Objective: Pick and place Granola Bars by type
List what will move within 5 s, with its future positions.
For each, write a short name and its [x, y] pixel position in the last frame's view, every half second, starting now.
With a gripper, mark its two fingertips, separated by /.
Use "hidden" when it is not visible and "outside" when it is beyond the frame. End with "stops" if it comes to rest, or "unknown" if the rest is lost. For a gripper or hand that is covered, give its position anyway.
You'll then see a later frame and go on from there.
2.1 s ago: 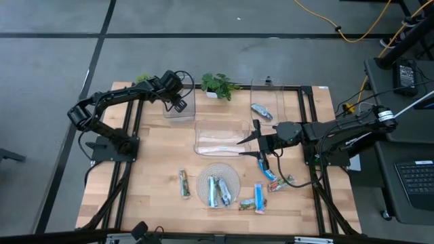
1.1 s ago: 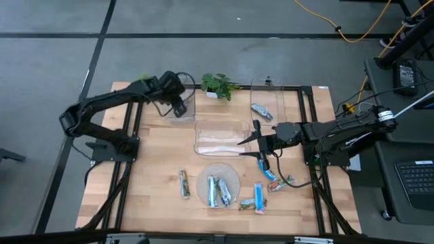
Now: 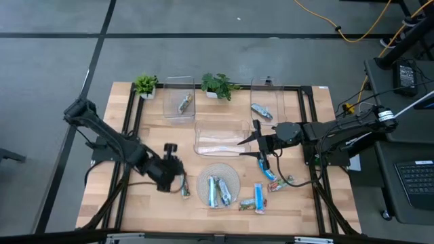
green and silver granola bar: [184, 184] [184, 184] [184, 184] [184, 184] [184, 184] [187, 188] [187, 190] [166, 187] [160, 158] [166, 135] hidden
robot's left gripper: [182, 166]/[181, 171] [184, 177]/[183, 183] [189, 184]/[187, 194] [186, 191]/[182, 199] [189, 191]/[186, 197] [187, 194]/[187, 195] [192, 196]/[192, 196] [170, 200]/[170, 200] [165, 163]/[165, 163] [172, 141]/[172, 141] [175, 111]/[175, 111]

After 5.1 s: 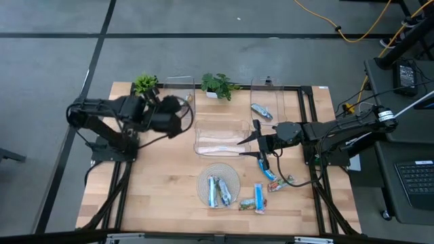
robot's left gripper: [174, 107]/[174, 107] [179, 92]/[180, 92] [182, 85]/[182, 85] [186, 91]/[187, 91] [185, 96]/[185, 96] [186, 102]/[186, 102] [185, 100]/[186, 103] [183, 94]/[185, 98] [189, 113]/[189, 118] [180, 148]/[179, 154] [184, 173]/[182, 178]

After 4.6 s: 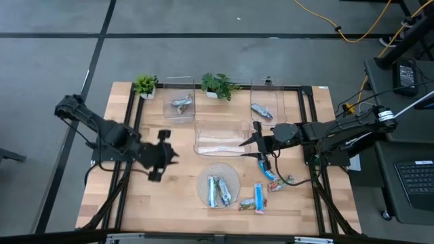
silver and green granola bar: [212, 192] [212, 192] [212, 192] [212, 192] [212, 192] [212, 192] [212, 192] [214, 192] [213, 192] [210, 199] [205, 196]
robot's left gripper: [179, 156]/[178, 161] [186, 175]/[184, 180] [196, 185]/[194, 189] [208, 186]/[203, 193] [216, 193]/[210, 200] [215, 193]/[209, 200] [213, 192]/[208, 198] [215, 194]/[211, 200] [214, 194]/[213, 196] [216, 198]/[216, 198] [202, 198]/[202, 199]

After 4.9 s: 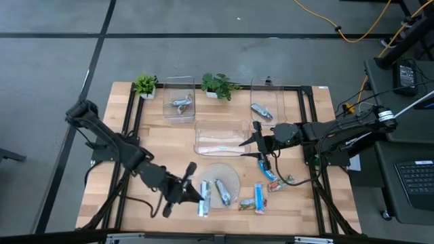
silver and green granola bar: [204, 199] [206, 188] [202, 166] [187, 127] [176, 98] [173, 89] [173, 90] [178, 99] [182, 109] [182, 112] [183, 113]
robot's left gripper: [203, 201]/[203, 201] [203, 193]/[203, 193] [206, 160]/[206, 161] [186, 113]/[187, 113] [177, 95]/[177, 96] [173, 87]/[173, 87] [177, 91]/[178, 91] [180, 101]/[180, 102] [183, 110]/[184, 110] [184, 110]/[185, 113] [178, 107]/[180, 110]

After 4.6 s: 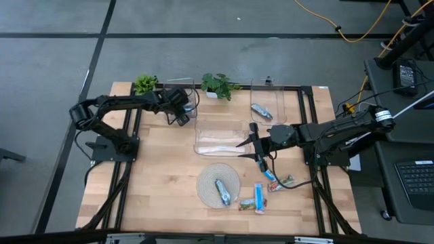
robot's left gripper: [183, 108]/[185, 111] [178, 110]/[180, 113] [173, 136]/[173, 136] [171, 143]/[171, 143] [168, 141]/[167, 142] [169, 136]/[169, 137] [172, 140]/[172, 140] [172, 141]/[172, 142] stops

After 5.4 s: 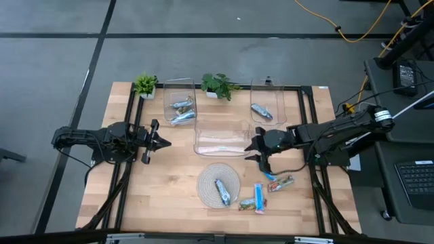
blue granola bar: [267, 170] [267, 170] [267, 170] [268, 170] [267, 170] [265, 171] [261, 175] [260, 179] [260, 169] [250, 151] [235, 142]
robot's right gripper: [245, 159]/[245, 151] [257, 156]/[260, 150] [256, 162]/[263, 151] [259, 164]/[264, 155] [262, 165]/[266, 158] [260, 163]/[261, 161] [253, 167]/[254, 165] [252, 177]/[252, 176] [254, 162]/[254, 161] [244, 141]/[244, 140] [227, 134]/[227, 133]

